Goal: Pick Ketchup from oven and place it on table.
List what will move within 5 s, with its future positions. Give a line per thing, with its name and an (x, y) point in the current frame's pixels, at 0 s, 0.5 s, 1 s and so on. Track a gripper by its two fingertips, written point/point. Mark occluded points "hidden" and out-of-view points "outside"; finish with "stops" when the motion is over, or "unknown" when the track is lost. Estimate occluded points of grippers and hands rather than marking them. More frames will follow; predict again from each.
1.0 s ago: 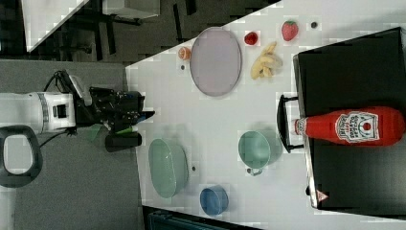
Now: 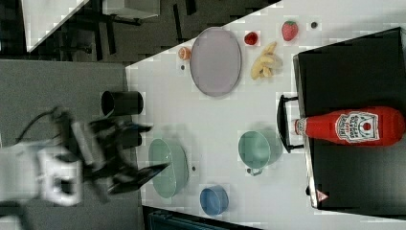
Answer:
red ketchup bottle: (353, 126) (353, 126) (353, 126) (353, 127) (334, 123) (274, 108) (214, 93) (200, 107) (204, 121) (216, 116) (227, 112)
black robot gripper: (152, 128)/(170, 164) (231, 116)/(243, 159) (309, 104)/(316, 154) (336, 106)/(338, 152) (331, 105)/(331, 145) (268, 95)/(273, 128) (206, 85)/(214, 111) (192, 103)/(202, 122) (195, 119)/(206, 134) (202, 112)/(215, 130) (210, 105)/(224, 126)

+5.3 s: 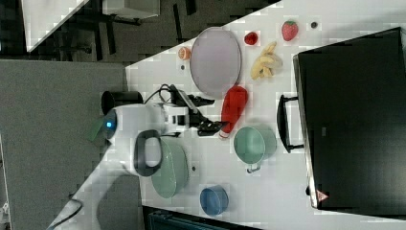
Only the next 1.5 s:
black robot gripper: (214, 102)/(228, 123) (187, 100)/(199, 125) (159, 99)/(169, 128) (135, 97)/(143, 130)

